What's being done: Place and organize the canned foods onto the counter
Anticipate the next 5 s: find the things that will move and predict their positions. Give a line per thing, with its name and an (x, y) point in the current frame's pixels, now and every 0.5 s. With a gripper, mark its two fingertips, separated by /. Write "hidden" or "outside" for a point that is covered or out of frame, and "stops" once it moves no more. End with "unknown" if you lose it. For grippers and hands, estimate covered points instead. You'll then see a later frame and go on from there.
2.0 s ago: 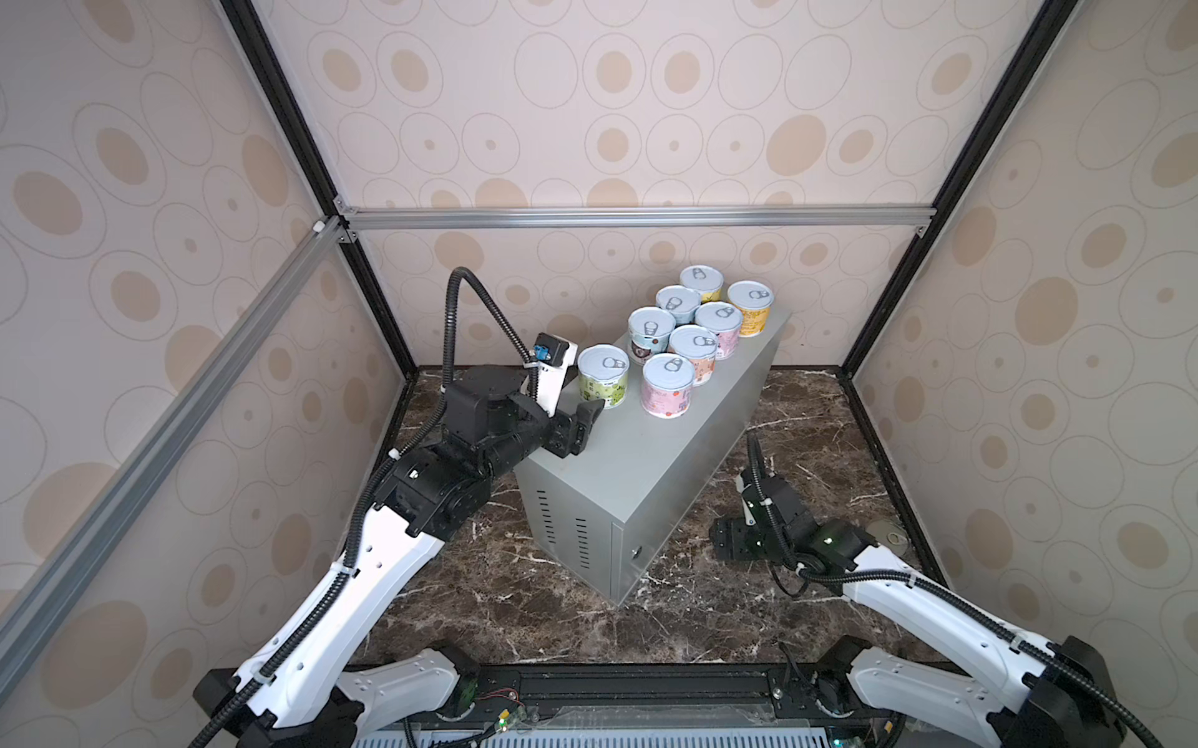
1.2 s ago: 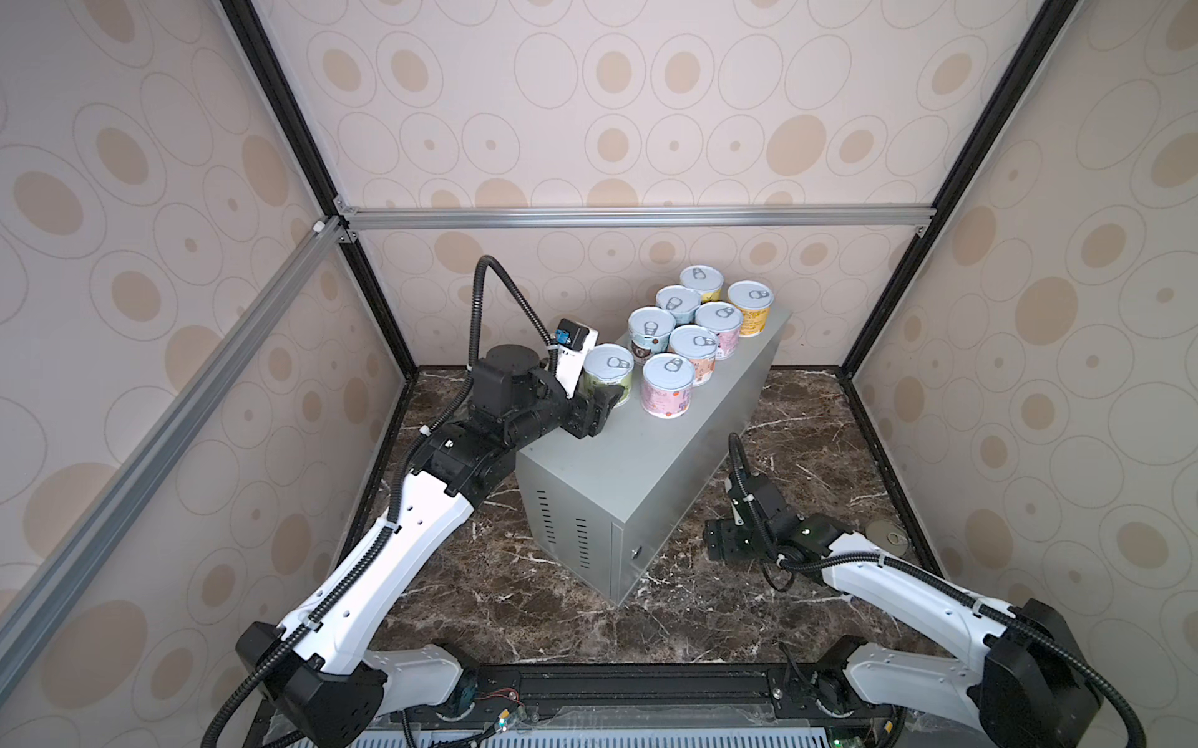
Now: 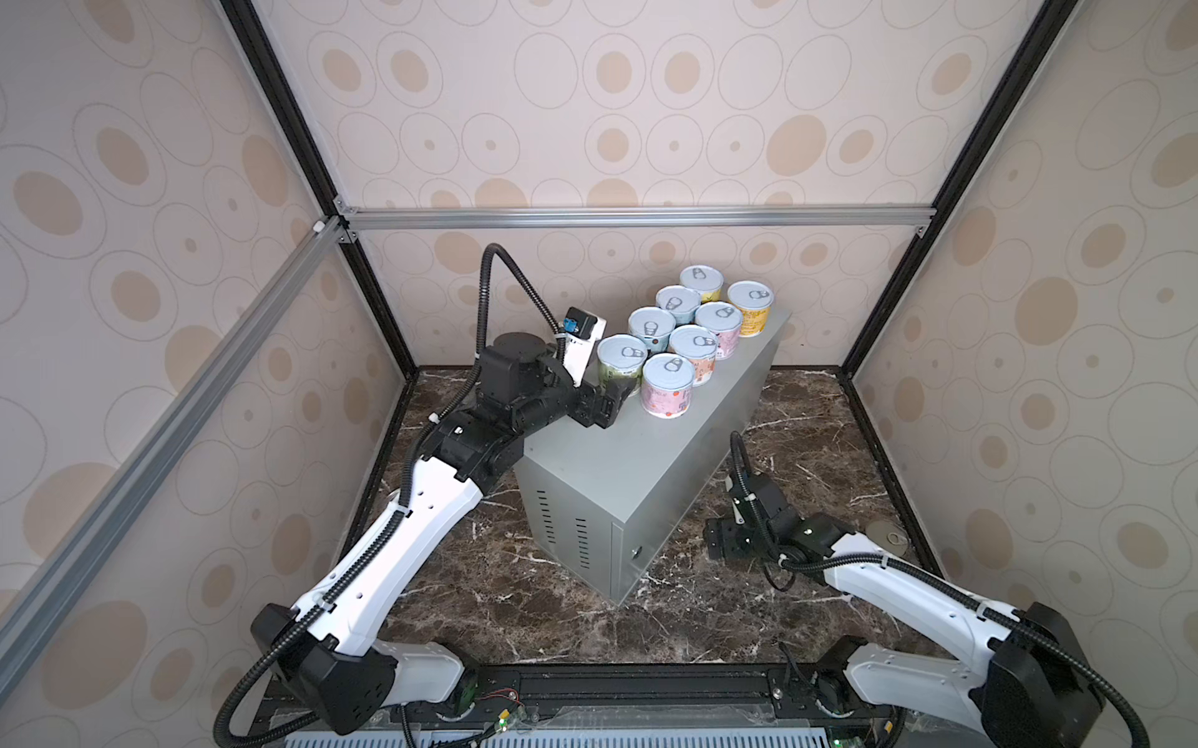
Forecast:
large dark navy can: hidden hidden hidden hidden (872, 550) (872, 550) (872, 549) (865, 542) (839, 532) (813, 522) (789, 518)
robot's left gripper: (586, 354)/(631, 381) (514, 362)/(573, 377) (449, 415)/(506, 404) (449, 476)/(500, 458) (461, 485)/(509, 467) stops
robot's right gripper: (705, 534)/(749, 529) (723, 526)/(768, 530) (775, 520)/(824, 538) (840, 538)/(885, 575) (863, 544)/(903, 586) (864, 533)/(903, 573) (860, 531)/(901, 570) (857, 527)/(898, 564) (859, 531)/(894, 559) (825, 520)/(863, 541) (743, 510)/(780, 513)

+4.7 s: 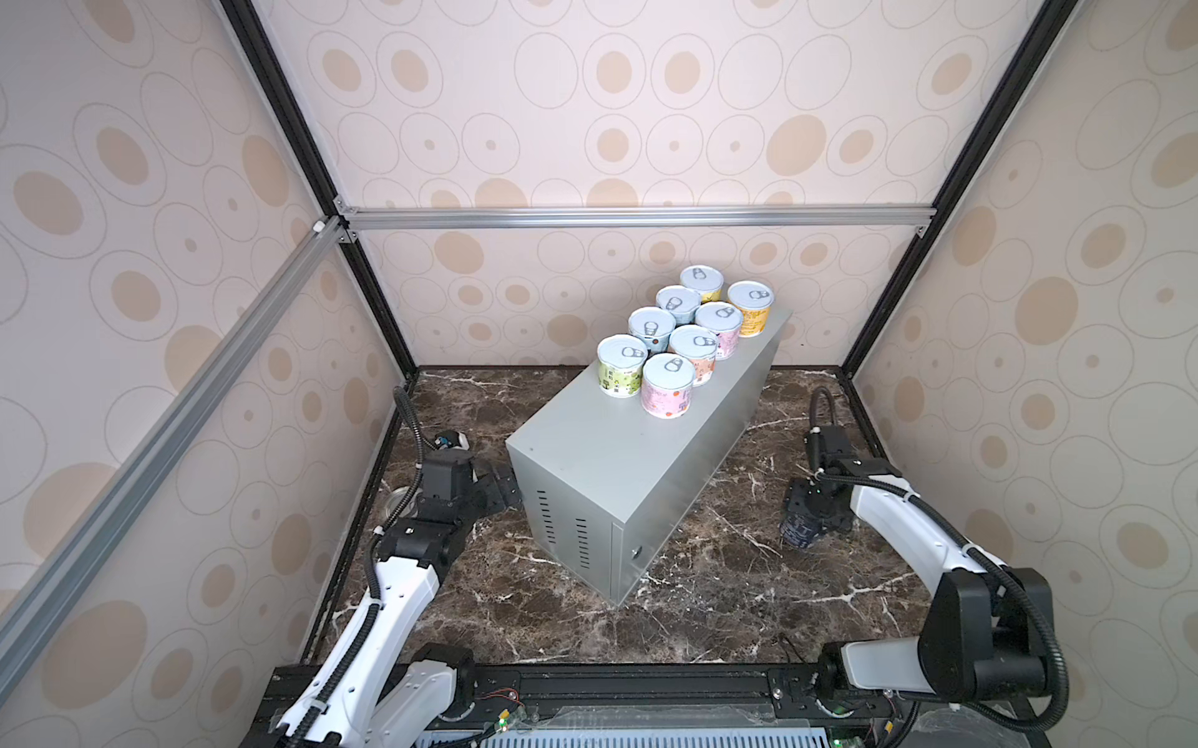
large dark navy can: (803, 518) (780, 518) (757, 518) (743, 519) (743, 521) (743, 524) (747, 524) (757, 523) (764, 506) (761, 481) (751, 457)
robot's left gripper: (467, 489)/(515, 473) (468, 489)/(515, 473) (468, 489)/(515, 473) (469, 489)/(515, 473) (469, 489)/(515, 473) (469, 489)/(515, 472) (469, 488)/(515, 472) (467, 482)/(513, 466) (459, 469)/(507, 453) (450, 442)/(503, 428) (450, 434)/(503, 420)
robot's right gripper: (790, 507)/(828, 520) (732, 512)/(769, 514) (728, 513)/(768, 515) (726, 508)/(776, 510) (726, 522)/(774, 526) (725, 515)/(768, 521) (733, 519)/(768, 523) (743, 519)/(781, 521) (751, 507)/(791, 501) (741, 485)/(777, 469) (733, 461)/(765, 439)

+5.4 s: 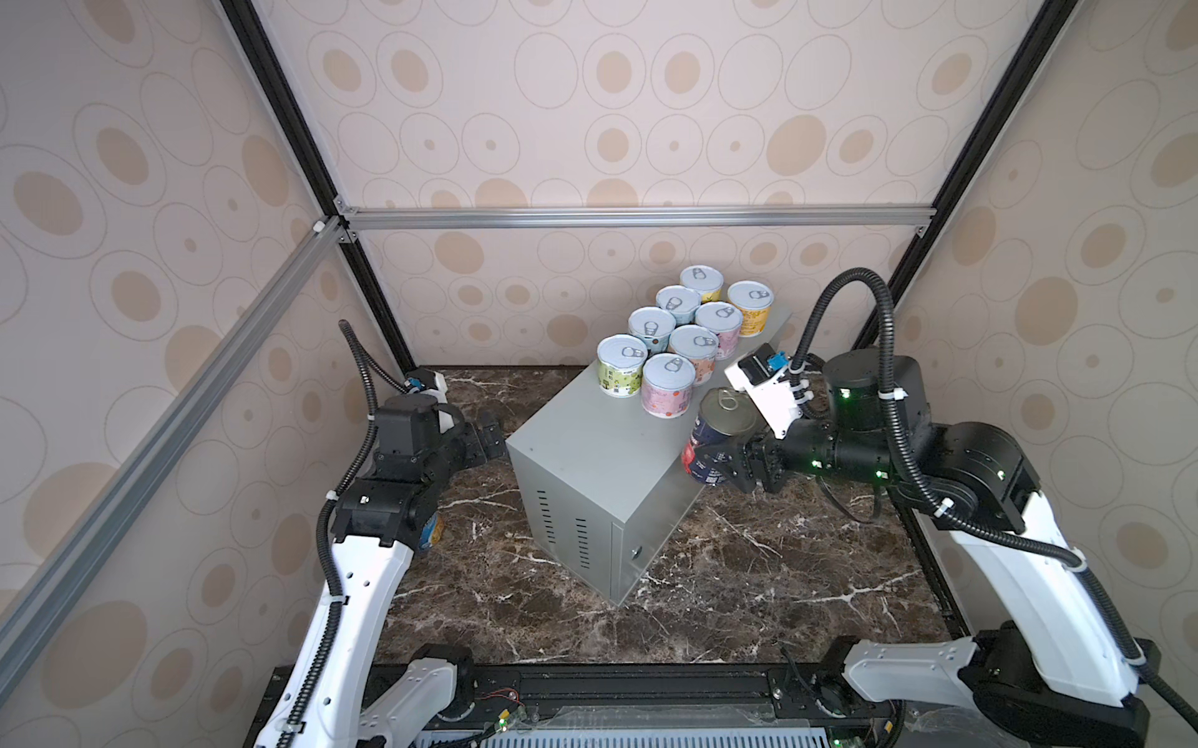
large dark navy can: (721, 438) (672, 424) (644, 419) (636, 412) stops
robot's left gripper: (449, 433)/(502, 419) (455, 435)/(506, 422) (461, 442)/(511, 429) (463, 446)/(512, 434) (464, 449)/(513, 436) (464, 449)/(513, 436) (463, 449)/(512, 436) (463, 449)/(512, 436) (453, 447)/(504, 433) (439, 459)/(491, 439) (426, 477)/(479, 452)
robot's right gripper: (699, 451)/(729, 421) (647, 438)/(679, 404) (628, 435)/(662, 403) (616, 426)/(651, 395) (614, 418)/(651, 390) (613, 419)/(652, 388) (620, 405)/(666, 371) (622, 404)/(666, 370) (630, 397)/(683, 355) (744, 410)/(803, 377) (800, 485)/(861, 472)

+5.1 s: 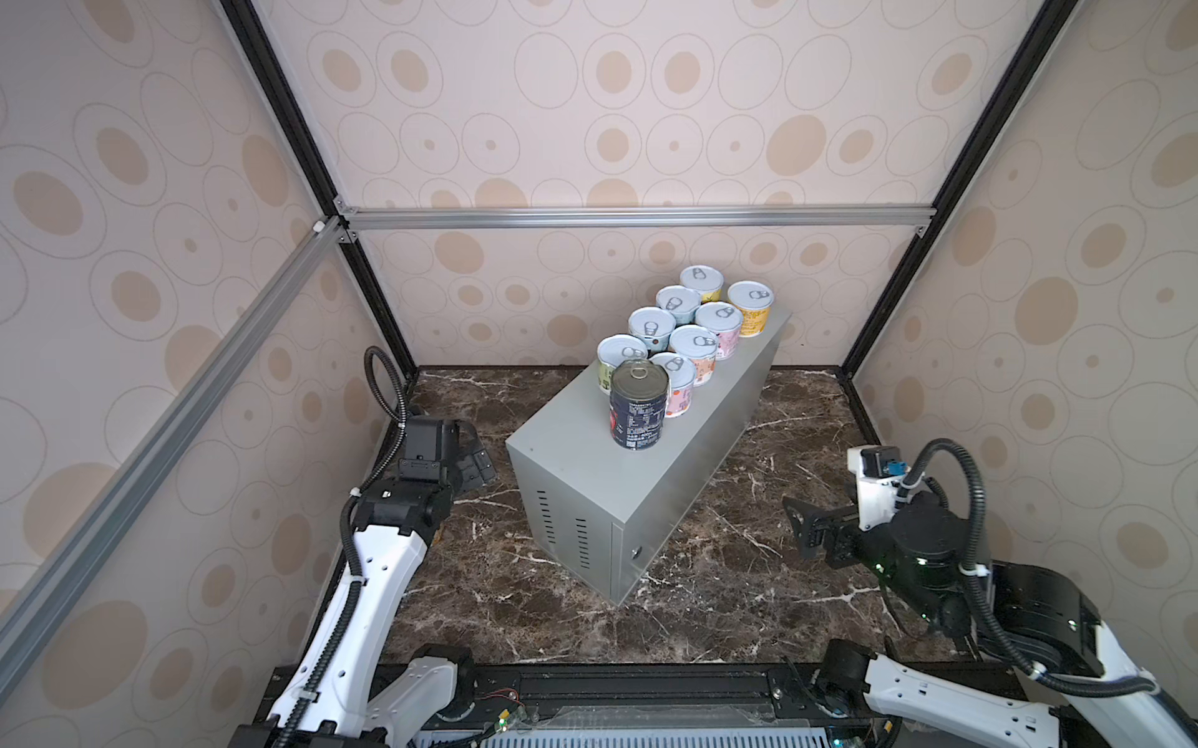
large blue soup can: hidden (416, 520) (416, 520) (416, 520) (416, 520) hidden hidden hidden hidden hidden (416, 408)
robot's left gripper: (426, 479)/(478, 455) (411, 496)/(461, 469) (382, 529)/(427, 494) (381, 535)/(423, 497) (384, 532)/(425, 495) (382, 531)/(422, 495) (381, 534)/(422, 499) (381, 536)/(421, 502) (382, 537)/(419, 508) (388, 511)/(430, 487) (381, 419)/(430, 402)
robot's right gripper: (784, 500)/(843, 487) (748, 499)/(802, 500) (717, 516)/(763, 521) (703, 516)/(747, 521) (696, 518)/(738, 523) (693, 520)/(734, 524) stops

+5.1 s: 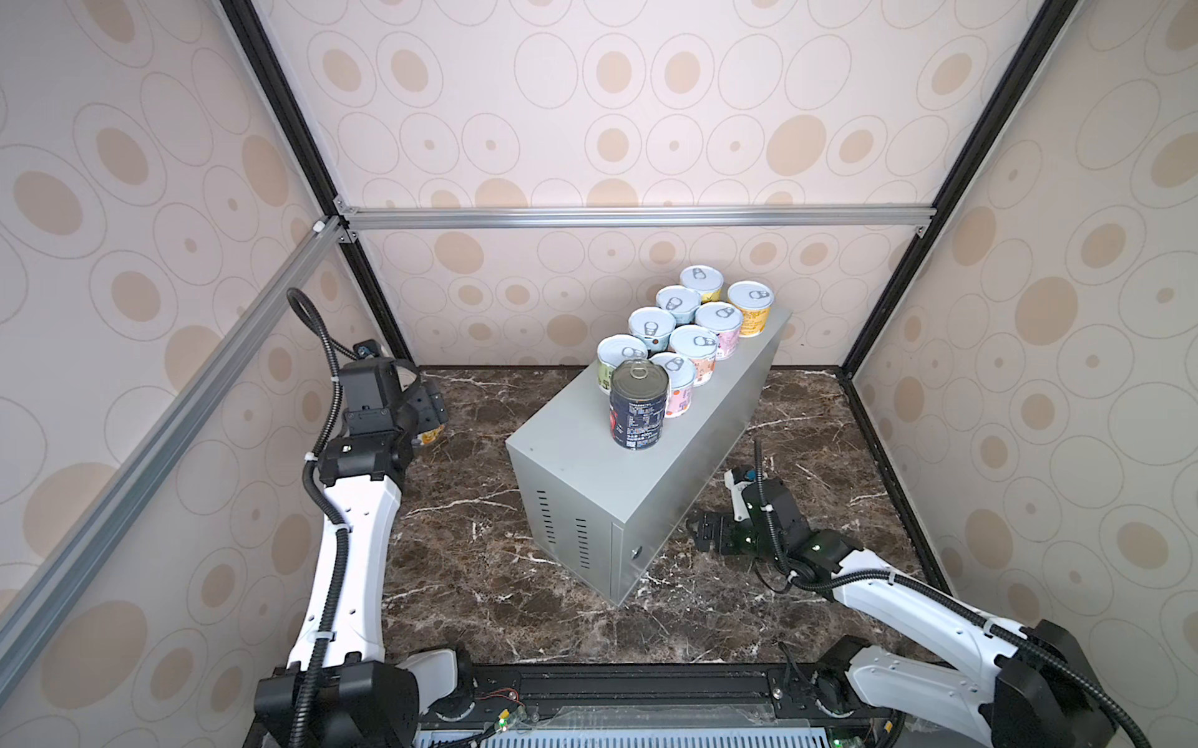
large blue soup can: (416, 408) (469, 391) (522, 374) (575, 357) (579, 371) stops
robot's left gripper: (382, 407)/(432, 392) (448, 338)/(501, 339) (517, 333)/(568, 347) (546, 340)/(596, 359) (555, 358)/(603, 379) (553, 346)/(606, 369) (528, 330)/(591, 351) (476, 325)/(538, 335) (467, 337)/(518, 339) (494, 328)/(541, 331) (508, 324)/(551, 329)
robot's right gripper: (688, 523)/(729, 524) (695, 524)/(737, 524) (701, 530)/(745, 531) (704, 534)/(748, 534) (703, 535)/(748, 535) (702, 536)/(747, 537) (706, 530)/(751, 530) (718, 529)/(765, 527) (715, 533)/(761, 529) (708, 530)/(754, 525) (705, 529)/(749, 523)

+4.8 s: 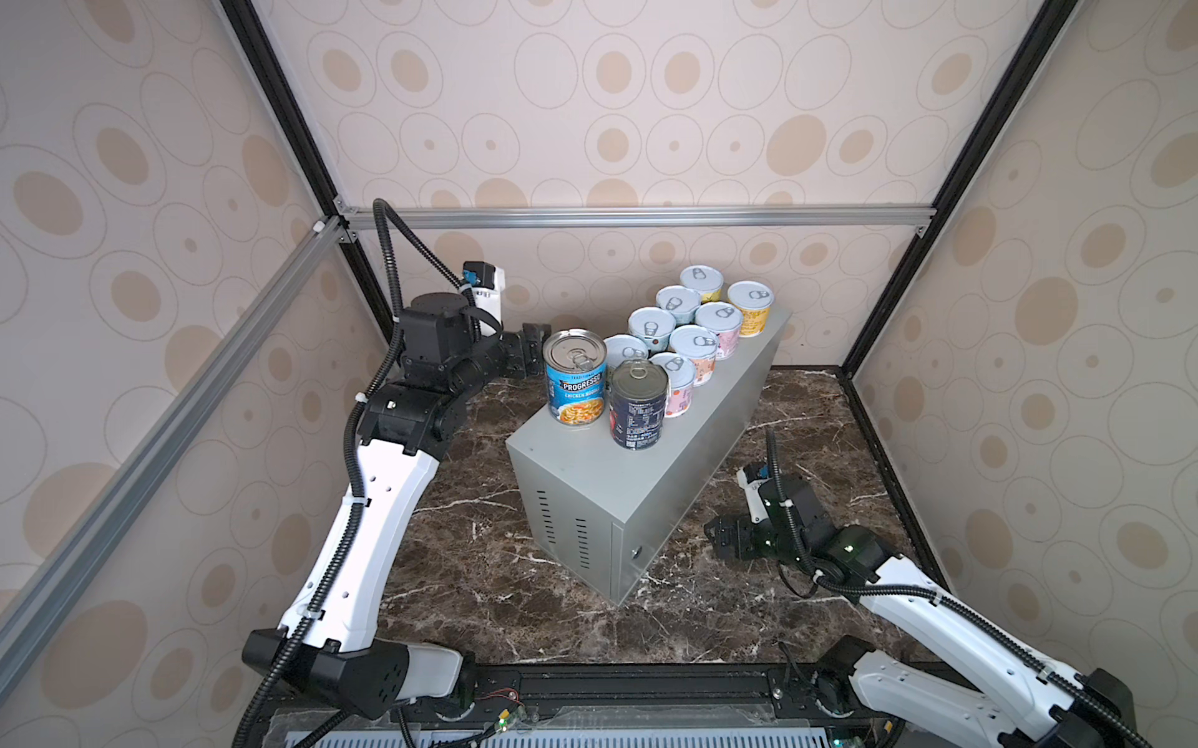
robot's left gripper: (504, 324)/(548, 329) (514, 332)/(555, 338) (520, 337)/(560, 344) (517, 339)/(559, 345) (465, 344)/(526, 347) (439, 414)/(495, 403) (413, 466)/(465, 447) (409, 489)/(457, 469) (418, 474)/(464, 457) (429, 470)/(475, 458) (436, 496)/(486, 488)
robot's right gripper: (706, 529)/(751, 523) (704, 529)/(749, 523) (704, 530)/(748, 524) (704, 530)/(749, 524) (727, 515)/(776, 511) (758, 503)/(813, 507) (772, 481)/(826, 493) (797, 476)/(850, 491) (796, 469)/(846, 483) (787, 462)/(836, 474) (797, 487)/(846, 504)

